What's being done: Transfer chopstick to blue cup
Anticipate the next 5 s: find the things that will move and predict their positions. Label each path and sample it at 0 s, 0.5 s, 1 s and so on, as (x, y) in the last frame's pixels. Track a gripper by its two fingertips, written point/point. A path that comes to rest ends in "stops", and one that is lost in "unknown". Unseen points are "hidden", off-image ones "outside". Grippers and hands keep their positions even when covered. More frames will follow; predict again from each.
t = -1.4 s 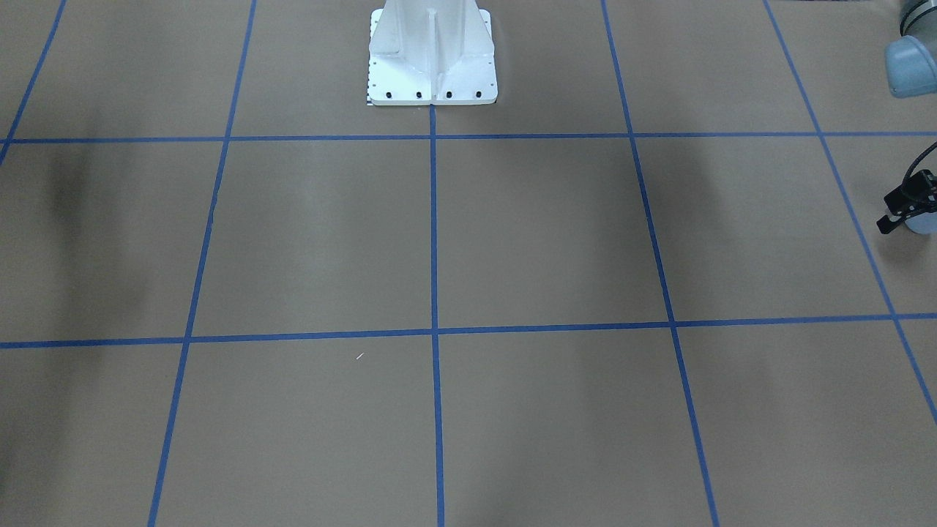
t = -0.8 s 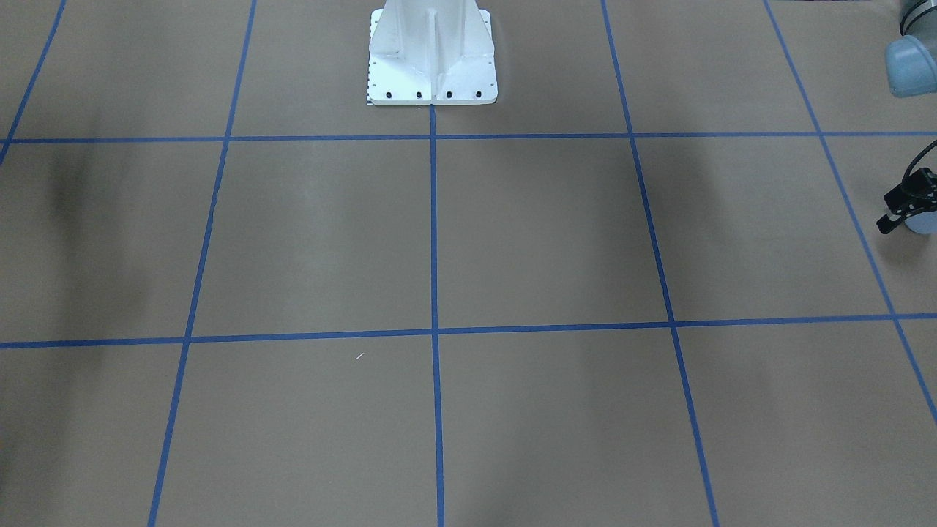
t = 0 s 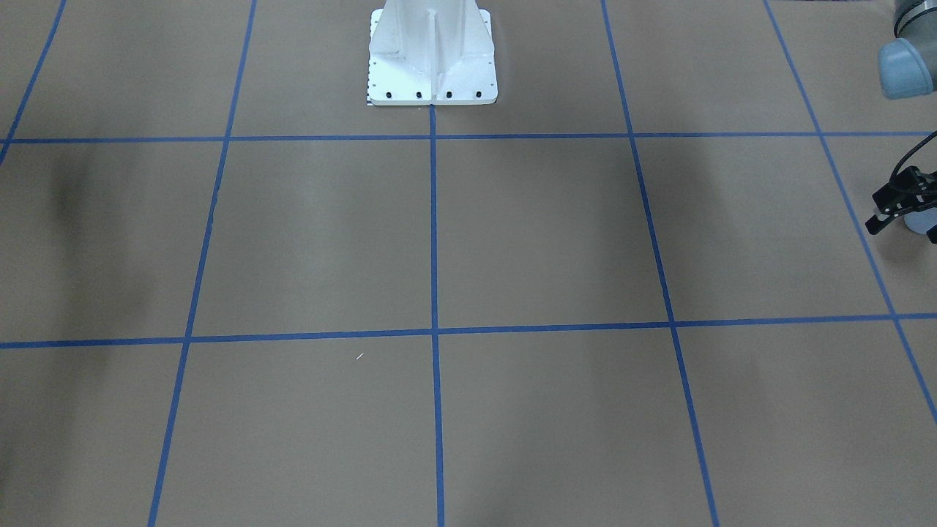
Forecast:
blue cup: (930, 211) (930, 211) (930, 211) (930, 211) (930, 211) (930, 211) (930, 211) (929, 212) (917, 214) (798, 216) (679, 219)
robot's left gripper: (928, 240)/(871, 231) (924, 241)/(867, 231) (925, 236)/(869, 226) outside/(901, 209) outside outside outside outside outside outside (825, 196)/(822, 196)
robot's right gripper: outside outside outside outside outside outside outside outside outside outside (4, 241)/outside

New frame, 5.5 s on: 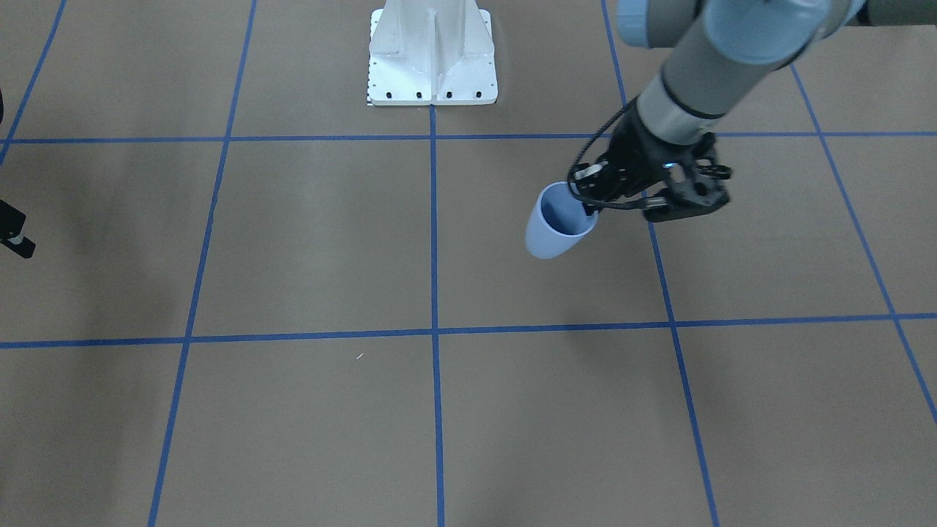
blue cup: (558, 221) (507, 234) (456, 246) (430, 253) stops
robot's left gripper: (590, 209)/(587, 209) (482, 233)/(479, 233) (458, 239)/(455, 240) (463, 235)/(449, 237) (494, 198)/(446, 201) (521, 190)/(466, 192) (523, 191)/(468, 195) (523, 192)/(468, 195) (526, 193)/(472, 197) (529, 196)/(474, 200) (531, 198)/(477, 202)
robot's right gripper: (29, 253)/outside (30, 253)/outside (30, 253)/outside (28, 254)/outside outside outside outside outside outside outside outside

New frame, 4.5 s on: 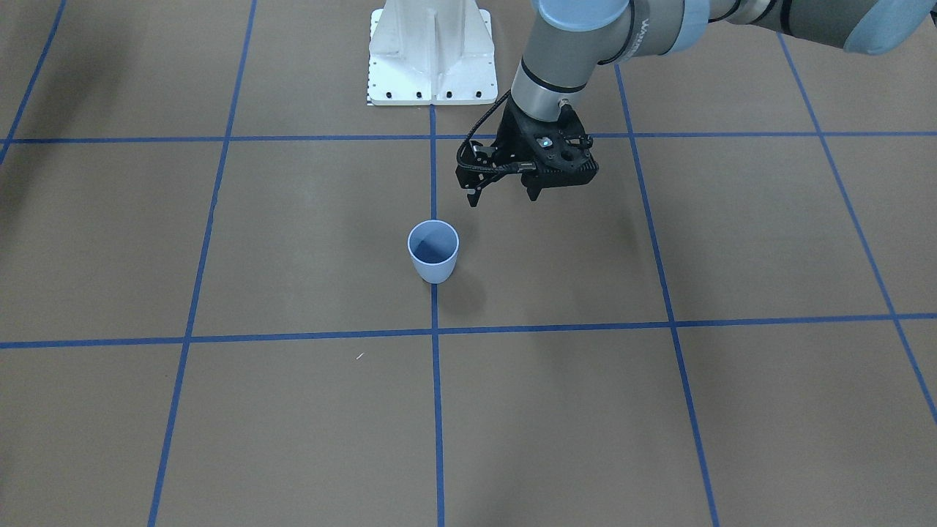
pink chopstick: hidden hidden hidden hidden hidden hidden (214, 249) (270, 235) (341, 218) (413, 201) (414, 210)
robot's left gripper: (529, 196)/(475, 200) (531, 198)/(477, 202) (536, 199)/(482, 205) (537, 199)/(482, 203) (568, 193)/(512, 194) (663, 209)/(604, 207) (746, 216)/(684, 213) (786, 225)/(723, 223) stops
robot's right gripper: outside outside outside outside outside outside (162, 187)/(156, 187) (314, 158)/(308, 158) (395, 144)/(389, 144) (405, 152)/(399, 152) (405, 160)/(400, 159)

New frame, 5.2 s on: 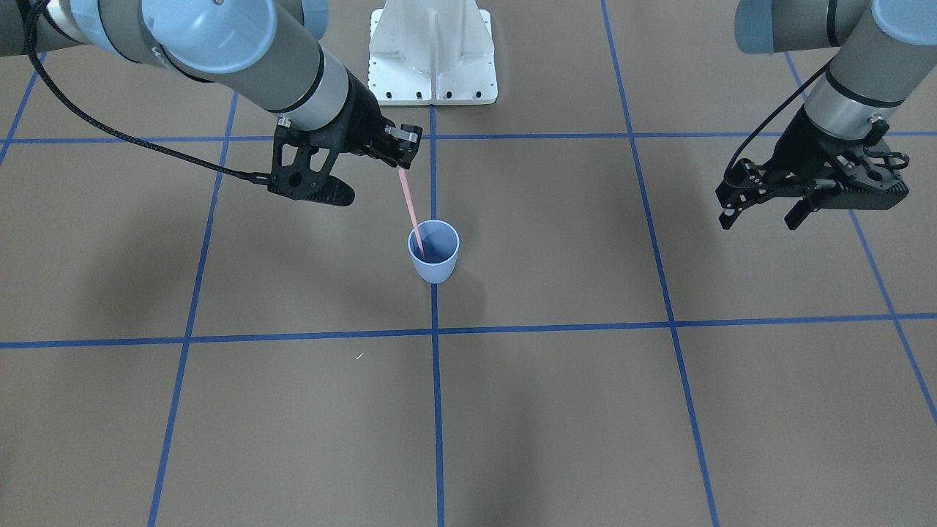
robot's left gripper: (786, 226)/(725, 224) (785, 226)/(724, 224) (798, 227)/(736, 225) (822, 226)/(759, 223) (880, 210)/(816, 198) (913, 201)/(849, 187) outside/(876, 184) outside/(882, 185) stops
robot's right gripper: (407, 162)/(399, 161) (424, 165)/(378, 160) (357, 186)/(296, 181) (174, 227)/(114, 223) (19, 263)/outside outside outside outside stops

